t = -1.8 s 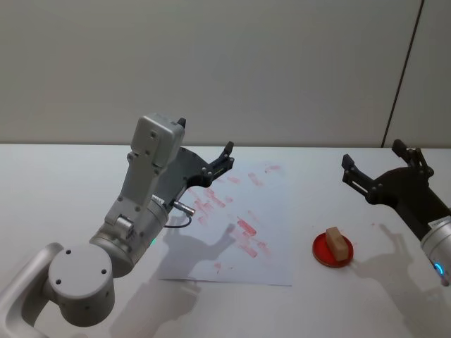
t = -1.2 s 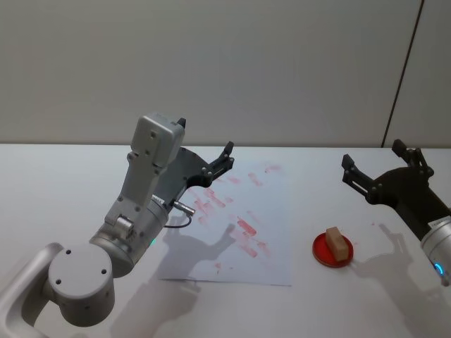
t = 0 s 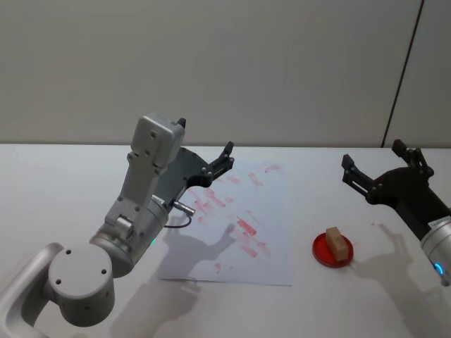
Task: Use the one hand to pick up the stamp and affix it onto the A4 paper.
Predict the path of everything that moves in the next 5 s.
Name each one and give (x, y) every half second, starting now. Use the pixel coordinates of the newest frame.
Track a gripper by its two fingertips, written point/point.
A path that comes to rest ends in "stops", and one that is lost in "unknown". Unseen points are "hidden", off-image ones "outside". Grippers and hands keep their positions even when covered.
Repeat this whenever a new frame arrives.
brown wooden stamp: (337, 244) (337, 244) (337, 244) (337, 244) (337, 244) (337, 244) (337, 244) (338, 243) (338, 244) (331, 233) (319, 215)
round red ink pad: (333, 250) (333, 250) (333, 250) (333, 250) (333, 250) (333, 250) (333, 250) (333, 250) (339, 250) stops
robot's right gripper: (345, 162)/(391, 147) (341, 189)/(386, 171) (351, 238)/(394, 218) (334, 256)/(373, 234) (321, 262)/(359, 241) (308, 259)/(346, 238) (310, 256)/(348, 236) (313, 256)/(349, 237) (321, 252)/(341, 241) (328, 249)/(337, 245) (328, 244)/(337, 239)

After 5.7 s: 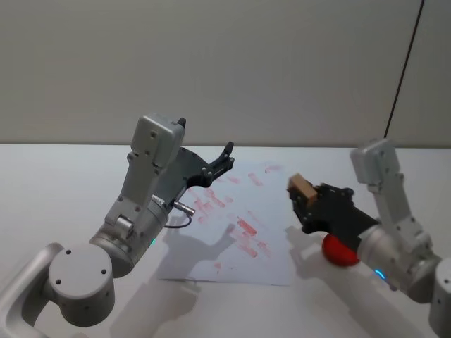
brown wooden stamp: (302, 190) (285, 217) (267, 243) (255, 260) (265, 235) (275, 211) (292, 207) (314, 217) (335, 228) (344, 234) (343, 238)
robot's right gripper: (292, 194)/(301, 189) (251, 211)/(258, 204) (244, 262)/(250, 254) (246, 279)/(252, 270) (241, 263)/(247, 255) (255, 214)/(262, 208) (292, 216)/(300, 210) (320, 236)/(329, 230) (333, 236)/(341, 230) (333, 243)/(342, 237) (323, 251)/(349, 234)

